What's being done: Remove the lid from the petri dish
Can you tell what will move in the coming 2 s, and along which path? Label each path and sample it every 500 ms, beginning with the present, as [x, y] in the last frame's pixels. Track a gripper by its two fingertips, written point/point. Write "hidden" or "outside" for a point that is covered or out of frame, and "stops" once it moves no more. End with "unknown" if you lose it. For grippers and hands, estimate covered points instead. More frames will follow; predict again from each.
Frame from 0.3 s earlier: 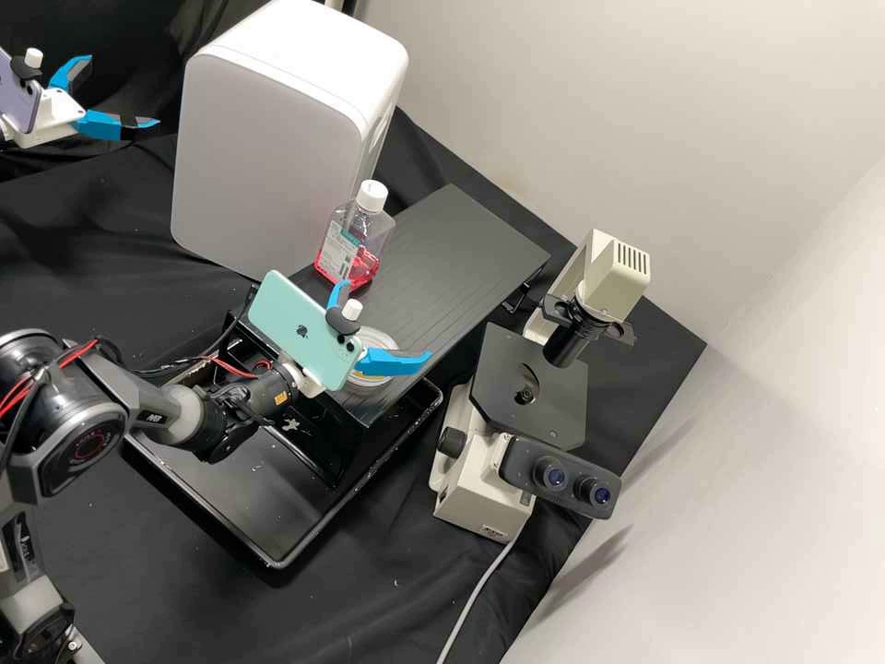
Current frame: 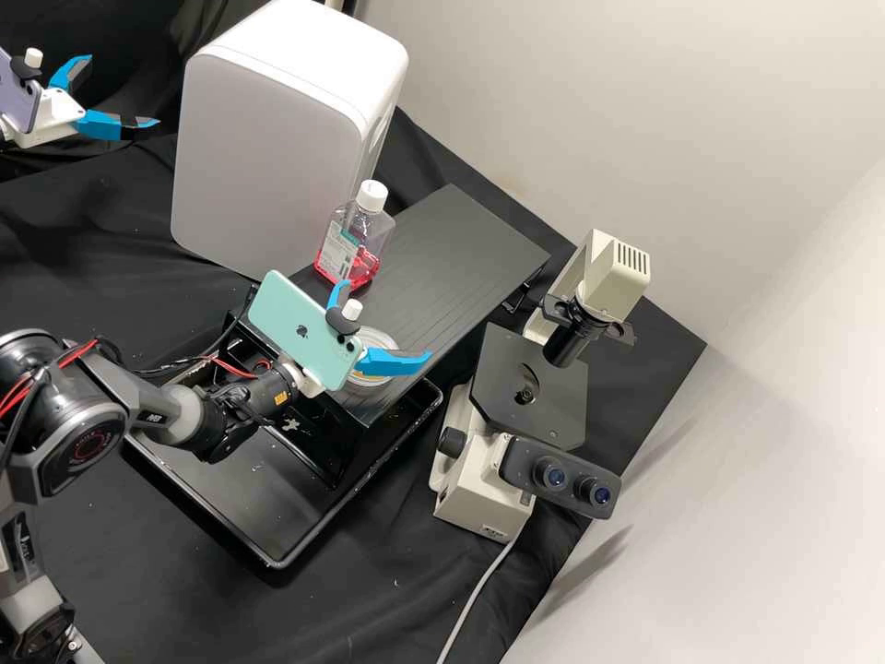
left gripper: [159, 122]/[93, 57] [167, 175]/[116, 107] [168, 224]/[133, 151] [169, 259]/[147, 182] [177, 274]/[158, 198]

